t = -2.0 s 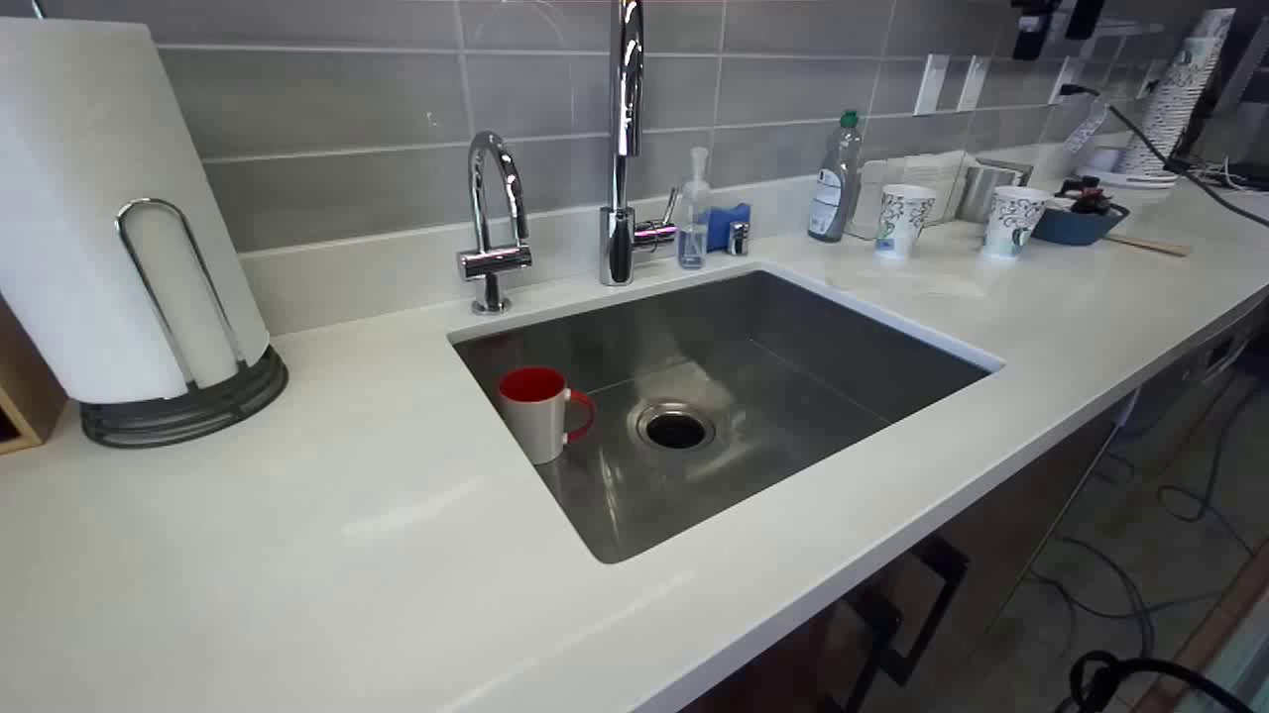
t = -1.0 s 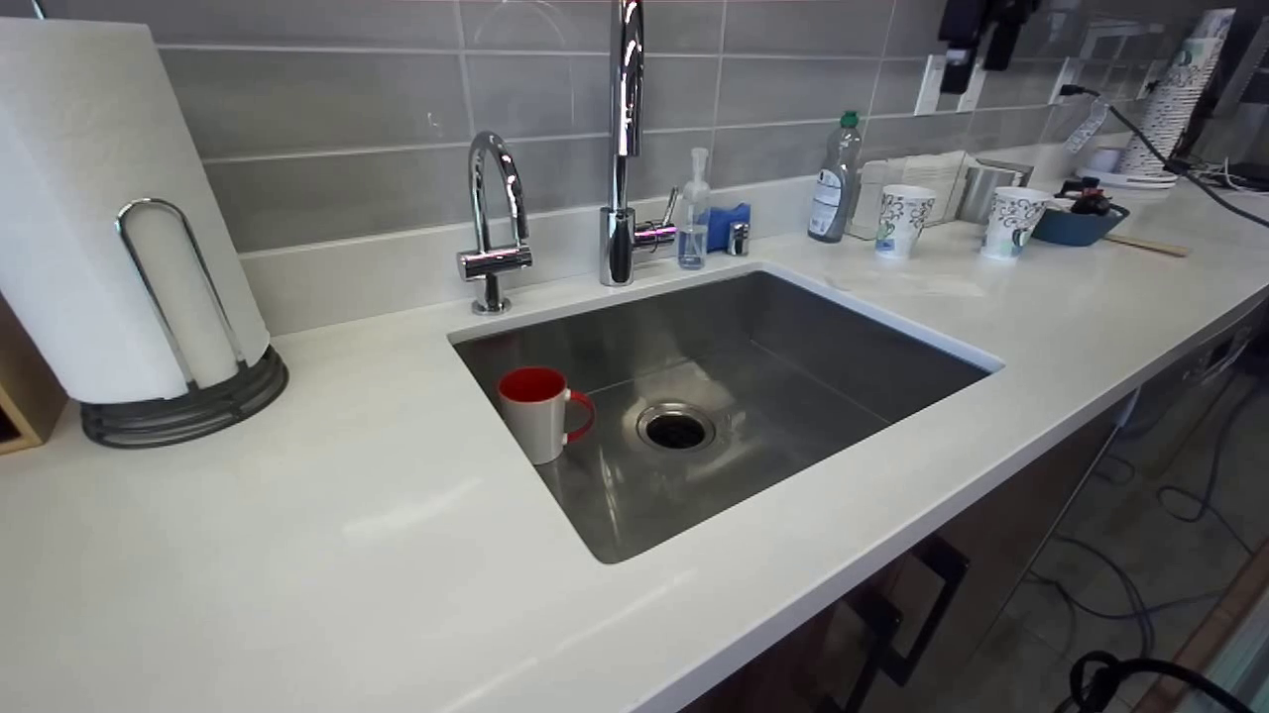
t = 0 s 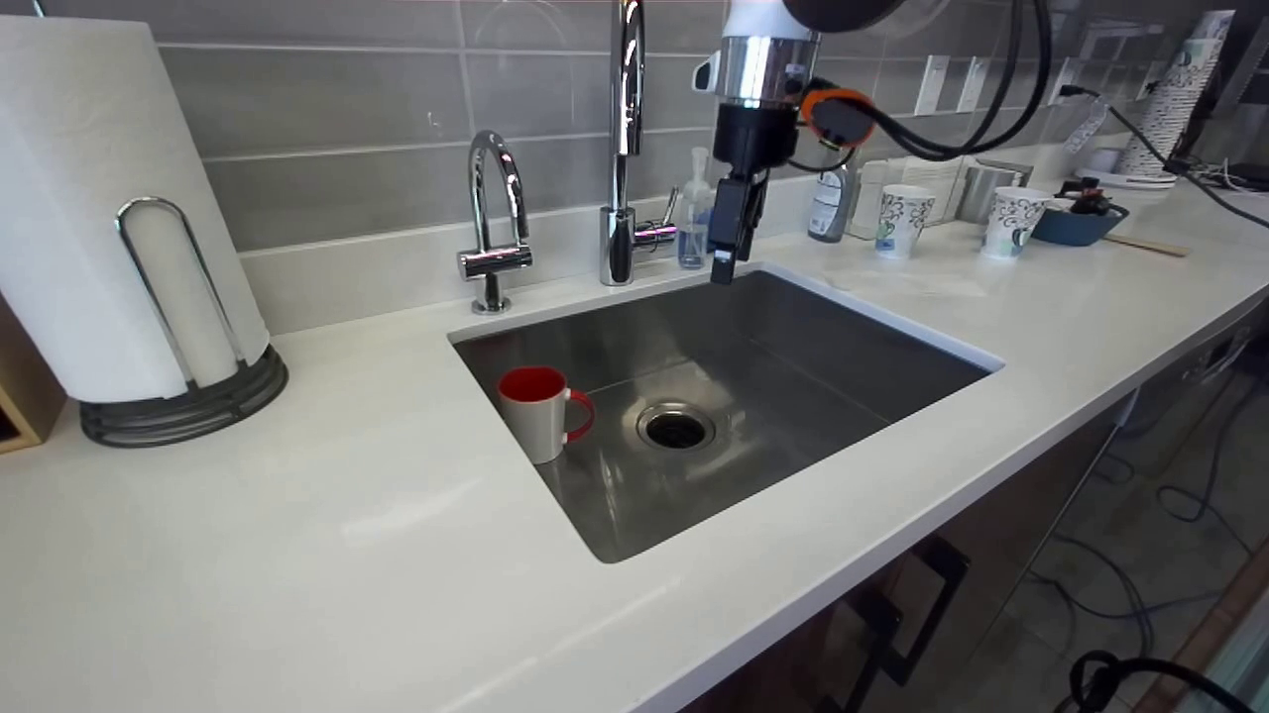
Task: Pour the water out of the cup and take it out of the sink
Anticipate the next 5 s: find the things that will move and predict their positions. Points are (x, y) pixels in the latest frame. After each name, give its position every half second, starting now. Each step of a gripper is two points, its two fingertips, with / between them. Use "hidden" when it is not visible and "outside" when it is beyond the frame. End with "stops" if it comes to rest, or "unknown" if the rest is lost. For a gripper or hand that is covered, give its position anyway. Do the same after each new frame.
gripper: (742, 257)/(724, 278) (701, 296)/(697, 321) (692, 304)/(692, 331) (682, 336)/(680, 364) (652, 369)/(644, 399) (628, 377)/(623, 409) (603, 384)/(598, 417) (591, 392)/(585, 420) (586, 414)/(585, 425) stops

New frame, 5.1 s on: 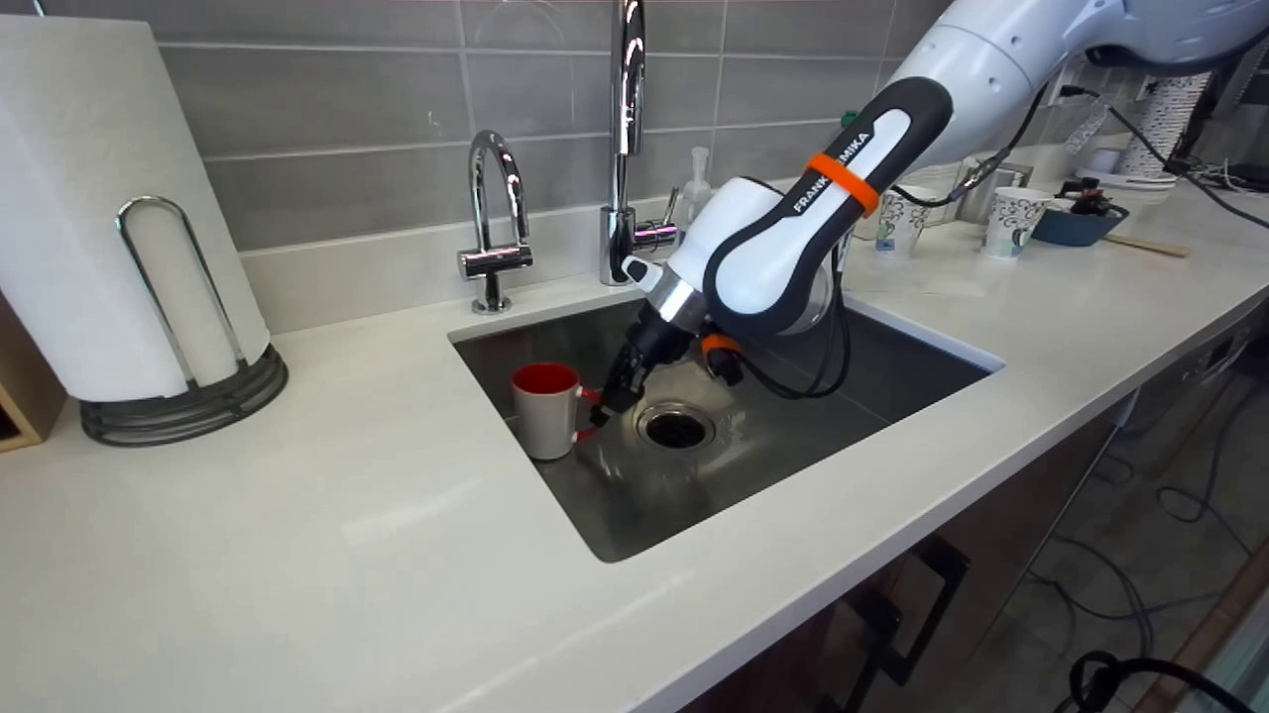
white mug with red handle: (551, 410) (588, 413) (630, 405) (684, 408) (684, 407) (683, 406) (660, 406) (637, 408) (612, 438) (613, 432) (637, 392)
gripper: (597, 416)/(597, 423) (631, 421)/(631, 429) (665, 400)/(663, 408) (680, 392)/(678, 399) (681, 392)/(679, 399) (682, 392)/(680, 398) (682, 394)/(681, 401) (645, 382)/(644, 389) (625, 415)/(626, 423) (625, 403)/(627, 410) (649, 362)/(650, 368)

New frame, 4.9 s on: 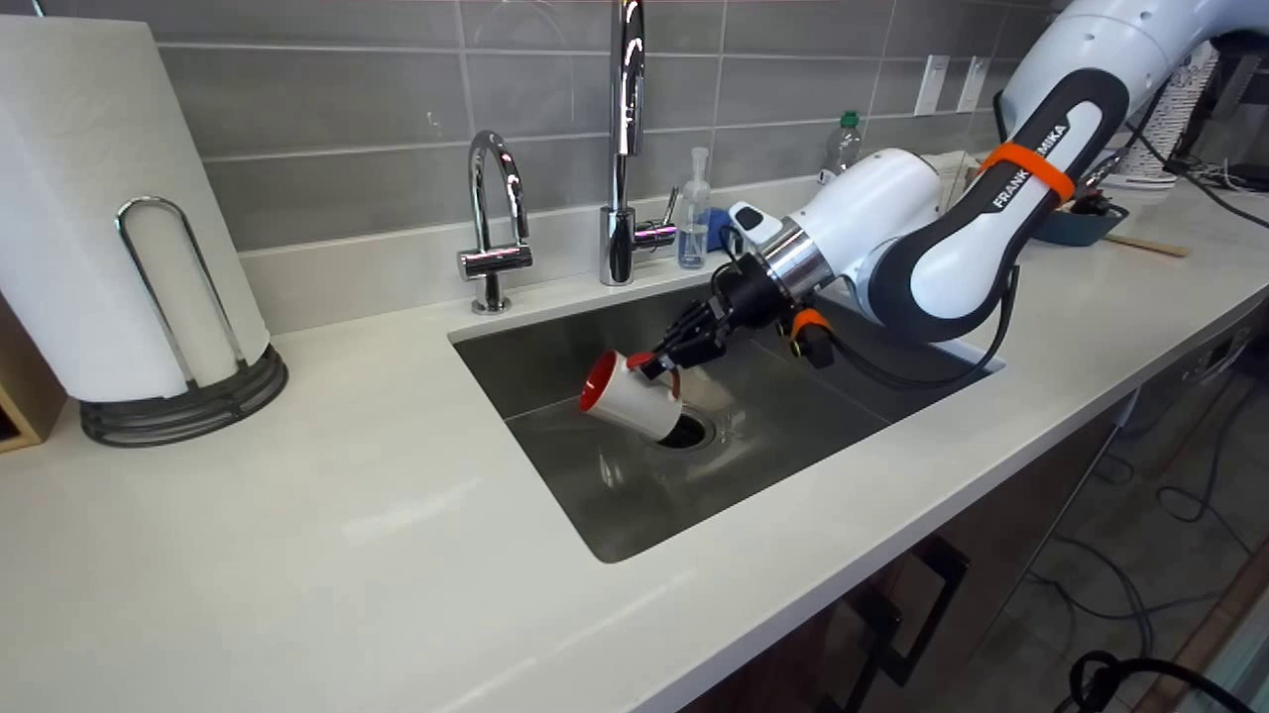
white mug with red handle: (632, 396) (668, 364) (703, 331) (741, 331) (769, 327) (795, 303) (792, 300) (787, 297) (761, 298) (754, 294) (768, 285)
gripper: (645, 368)/(646, 375) (677, 322)/(676, 327) (712, 299)/(709, 304) (742, 304)/(741, 310) (765, 300)/(764, 307) (784, 273)/(785, 280) (795, 264)/(797, 272) (804, 259)/(807, 268) (781, 261)/(782, 268) (770, 259)/(768, 267) (785, 244)/(782, 250)

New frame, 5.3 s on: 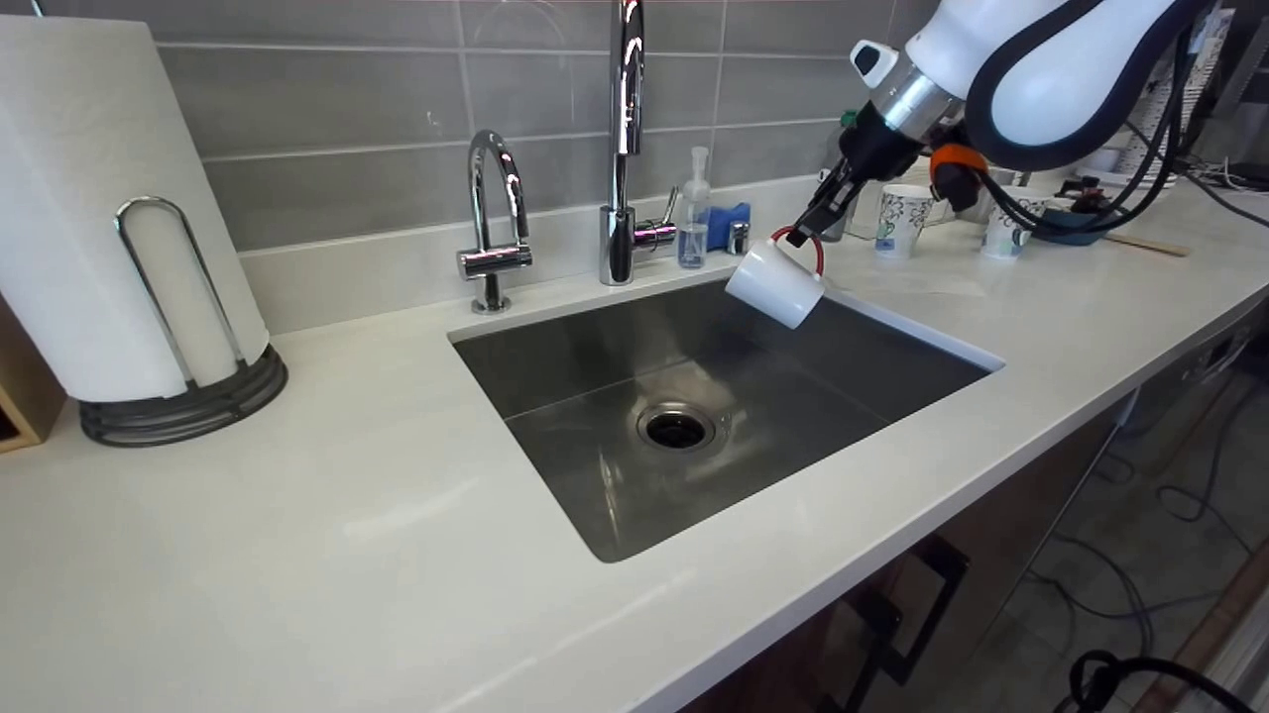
white mug with red handle: (775, 279) (811, 255) (851, 230) (878, 213) (872, 213) (853, 232) (849, 236) (852, 237) (862, 240) (875, 245) (884, 248)
gripper: (796, 235)/(792, 242) (830, 209)/(826, 215) (882, 192)/(875, 197) (912, 169)/(905, 174) (898, 179)/(891, 183) (871, 198)/(864, 203) (865, 199)/(856, 203) (885, 203)/(875, 208) (892, 215)/(882, 220) (921, 253)/(910, 257) (928, 262)/(917, 266)

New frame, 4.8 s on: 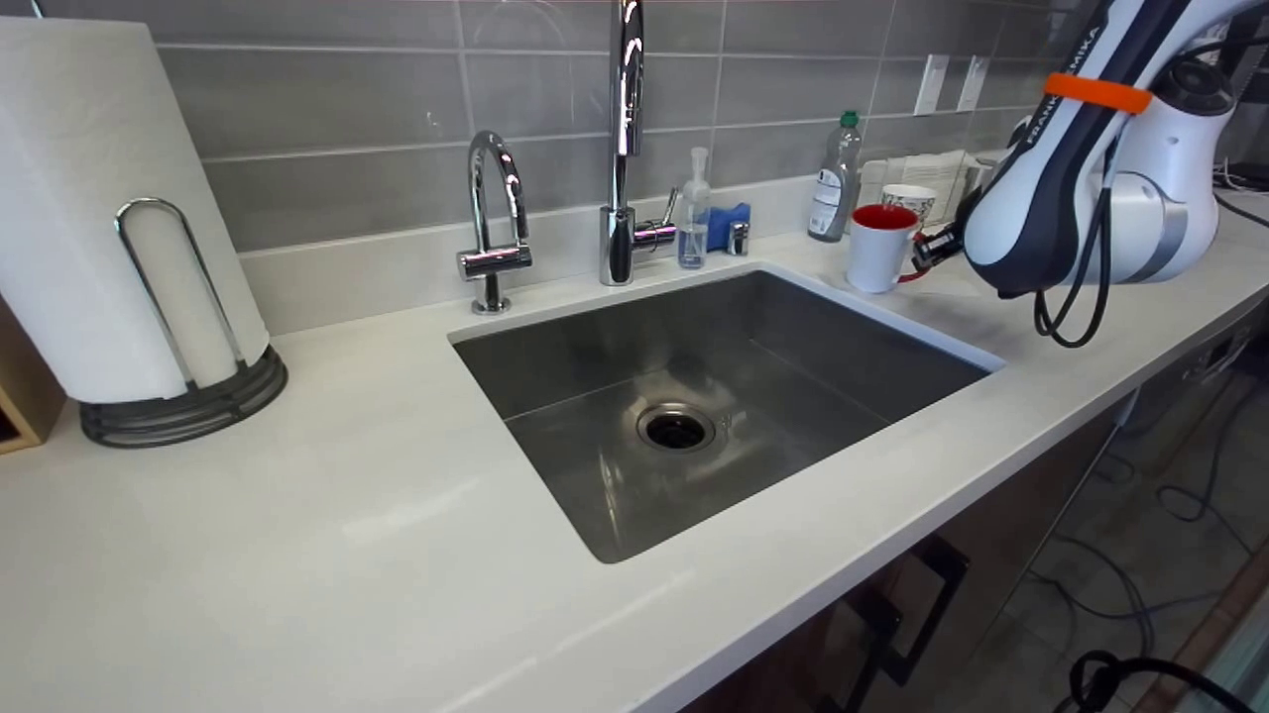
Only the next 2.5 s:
gripper: (927, 261)/(917, 265) (931, 265)/(916, 270) (941, 283)/(899, 295) (924, 294)/(875, 305) (933, 277)/(891, 285) (986, 181)/(940, 193)

